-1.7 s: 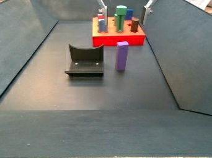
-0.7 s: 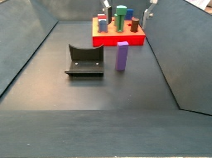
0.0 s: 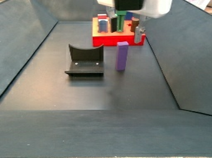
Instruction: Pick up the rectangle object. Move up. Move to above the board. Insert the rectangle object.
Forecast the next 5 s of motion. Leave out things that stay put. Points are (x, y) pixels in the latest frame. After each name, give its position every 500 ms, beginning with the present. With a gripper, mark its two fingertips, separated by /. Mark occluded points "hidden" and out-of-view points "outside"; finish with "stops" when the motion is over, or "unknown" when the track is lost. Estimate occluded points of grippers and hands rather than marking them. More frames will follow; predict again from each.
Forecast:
purple rectangular block: (122, 56) (122, 56) (122, 56) (122, 56) (122, 56) (123, 55) (122, 54) (122, 47) (124, 31) (126, 22) hidden
gripper: (114, 32)/(136, 41) (118, 33)/(130, 45) (118, 39)/(125, 51) (120, 42)/(125, 54) (122, 46)/(124, 51) (122, 46)/(125, 51) (121, 44)/(124, 49) (121, 39)/(124, 44) (124, 22)/(127, 26) (128, 2)/(132, 5) outside

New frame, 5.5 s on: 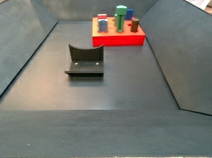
purple rectangular block: hidden hidden hidden hidden hidden hidden hidden hidden (113, 1) (110, 3) (103, 5)

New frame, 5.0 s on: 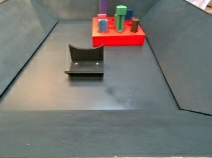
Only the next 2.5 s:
purple rectangular block: (103, 5) (97, 6) (100, 8) (101, 9) (101, 11) (102, 15)
gripper: outside outside outside/(100, 0) (100, 0)/(101, 2) (101, 3)/(102, 5) (102, 9)/(103, 11)

